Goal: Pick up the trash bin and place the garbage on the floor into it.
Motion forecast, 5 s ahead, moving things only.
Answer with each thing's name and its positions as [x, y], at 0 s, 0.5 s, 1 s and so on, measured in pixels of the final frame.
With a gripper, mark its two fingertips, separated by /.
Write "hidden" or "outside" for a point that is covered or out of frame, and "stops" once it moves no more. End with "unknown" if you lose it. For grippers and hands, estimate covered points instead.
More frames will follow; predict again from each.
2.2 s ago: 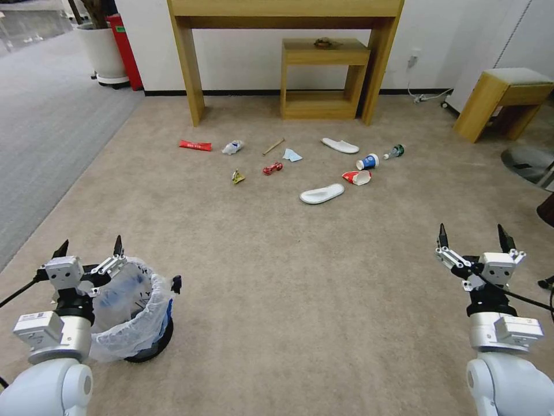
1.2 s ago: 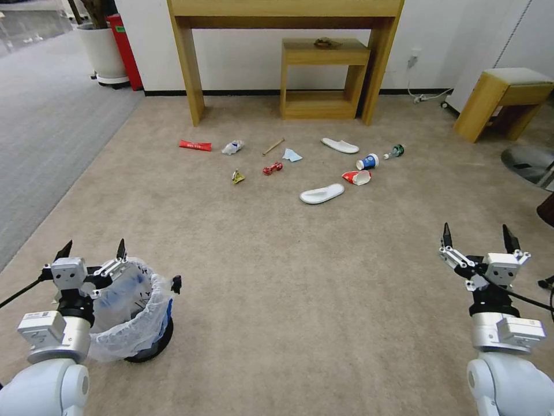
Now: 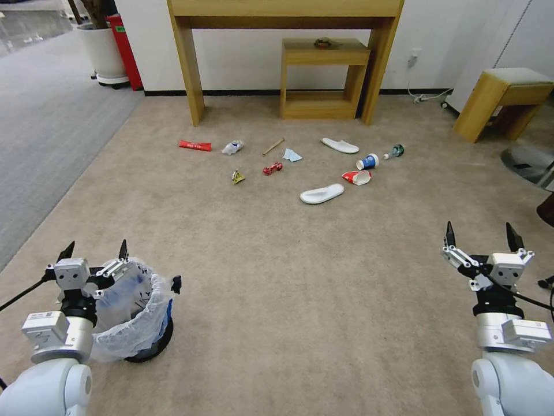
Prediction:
trash bin with white plastic liner: [128, 309] [134, 309] [139, 309] [152, 309] [179, 309] [196, 309] [205, 309] stops
yellow snack wrapper: [238, 178] [242, 178] [245, 178] [252, 178] [266, 178] [274, 177] stops
robot's left gripper: [74, 246]/[126, 243] [74, 246]/[126, 243] [73, 245]/[125, 242] [73, 244]/[125, 241] [73, 244]/[125, 242] [73, 244]/[125, 242] [93, 239]/[142, 237] [138, 259]/[179, 257] [150, 279]/[188, 276] [152, 297]/[188, 294] [150, 304]/[186, 301]
robot's right gripper: [509, 226]/[449, 224] [508, 226]/[449, 224] [508, 225]/[449, 224] [508, 225]/[449, 224] [508, 225]/[449, 224] [508, 225]/[449, 223] [509, 223]/[449, 221] [506, 223]/[448, 222] [504, 223]/[445, 222] [501, 222]/[444, 222] [496, 222]/[439, 222]

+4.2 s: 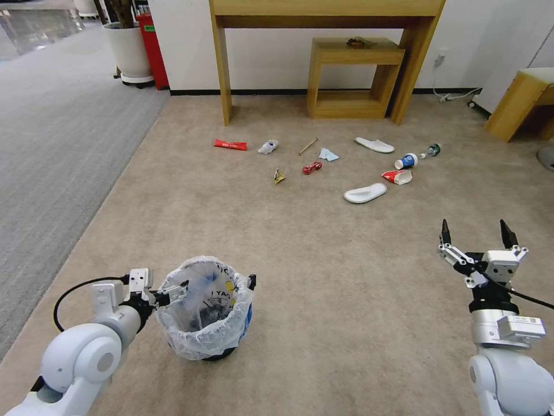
trash bin with white plastic liner: [205, 309] [205, 309] [205, 309] [205, 309] [206, 309] [209, 310] [203, 303] [184, 284] [165, 264] [154, 260] [145, 259]
robot's left gripper: [151, 287]/[188, 284] [152, 301]/[188, 298] [153, 304]/[188, 301] [153, 306]/[187, 302] [162, 305]/[178, 303] [171, 306]/[172, 305] [168, 302]/[168, 302] [155, 276]/[155, 276] [126, 266]/[126, 266] [104, 266]/[104, 266] [102, 265]/[102, 265]
robot's right gripper: [502, 223]/[445, 222] [499, 222]/[441, 222] [493, 221]/[437, 222] stops

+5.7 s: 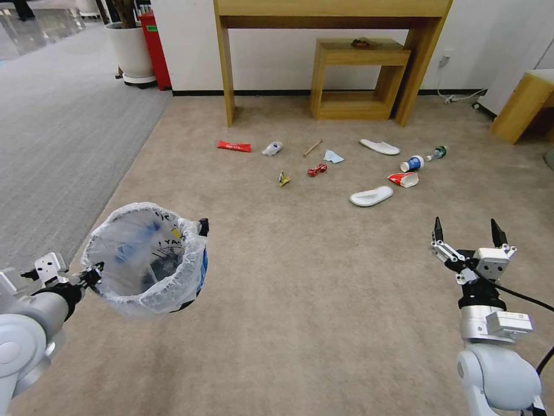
yellow snack wrapper: [284, 179] [289, 183] [292, 187] [295, 192] [298, 198] [303, 207] [313, 223] [322, 240] [330, 261] [336, 288] [342, 316]
robot's left gripper: [102, 265]/[102, 265] [104, 265]/[104, 265] [110, 267]/[110, 266] stops

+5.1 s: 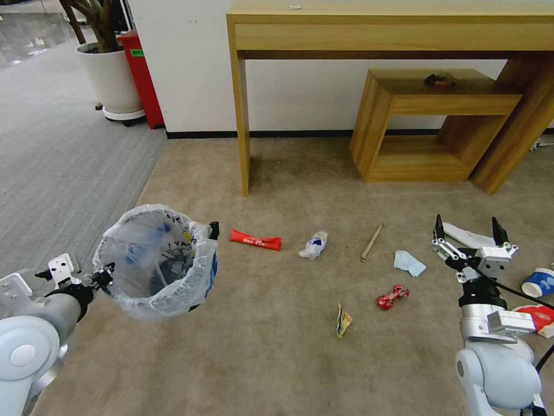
robot's right gripper: [495, 220]/[439, 217] [494, 220]/[438, 218] [459, 234]/[411, 234] [387, 263]/[352, 269] [360, 296]/[329, 302] [350, 314]/[319, 316] [348, 320]/[318, 320] [351, 325]/[321, 324] [352, 325]/[322, 324] [348, 325]/[326, 324] [346, 324]/[325, 323]

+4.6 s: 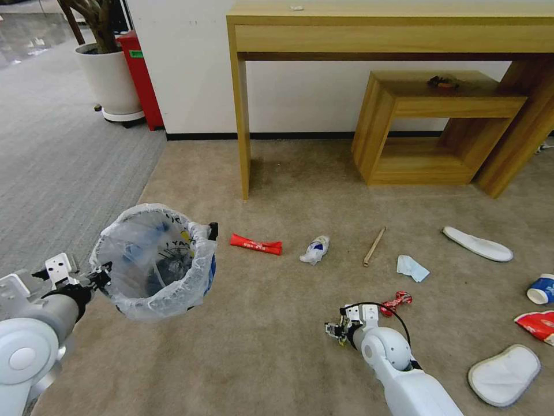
trash bin with white plastic liner: [154, 262] [152, 263] [154, 263] [154, 263] [158, 263] [167, 270] [181, 276] [202, 287] [242, 304] [256, 292] [264, 284]
yellow snack wrapper: [345, 328] [345, 328] [345, 328] [344, 328] [345, 327] [349, 270] [344, 222] [344, 171] [317, 166] [292, 202] [275, 232]
robot's left gripper: [110, 265]/[110, 265] [109, 265]/[109, 265] [110, 265]/[110, 265] [110, 265]/[110, 264] [113, 265]/[113, 265] [120, 267]/[120, 267] [136, 270]/[136, 270] [158, 276]/[158, 276] [198, 284]/[198, 284] [218, 274]/[218, 274] [224, 263]/[225, 263]
robot's right gripper: [347, 324]/[326, 324] [346, 323]/[325, 323] [350, 323]/[331, 323] [341, 321]/[338, 321] [342, 322]/[342, 322] [345, 284]/[345, 284] [345, 219]/[345, 219] [350, 172]/[350, 172] [324, 169]/[324, 169] [291, 207]/[291, 207] [284, 239]/[284, 240]

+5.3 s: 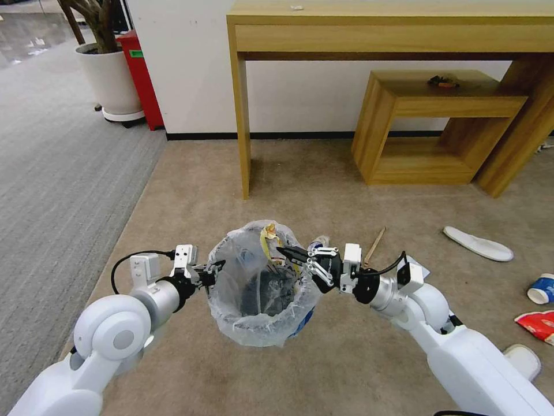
trash bin with white plastic liner: [264, 283] [267, 288] [260, 289] [229, 280] [178, 262] [164, 262] [156, 261] [156, 261] [153, 259] [149, 257] [146, 256]
yellow snack wrapper: [271, 245] [269, 274] [260, 314] [231, 305] [187, 286] hidden hidden hidden hidden hidden hidden
robot's left gripper: [223, 263]/[223, 263] [226, 266]/[226, 266] [226, 268]/[226, 268] [192, 266]/[192, 266] [135, 257]/[135, 257] [107, 265]/[107, 265] [115, 262]/[115, 262] [113, 261]/[113, 261] [104, 258]/[104, 258] stops
robot's right gripper: [280, 249]/[280, 249] [281, 242]/[277, 253] [287, 233]/[275, 262] [336, 191]/[310, 209] [380, 195]/[347, 203] [375, 205]/[341, 216] [374, 207]/[341, 218] [370, 209]/[337, 220] stops

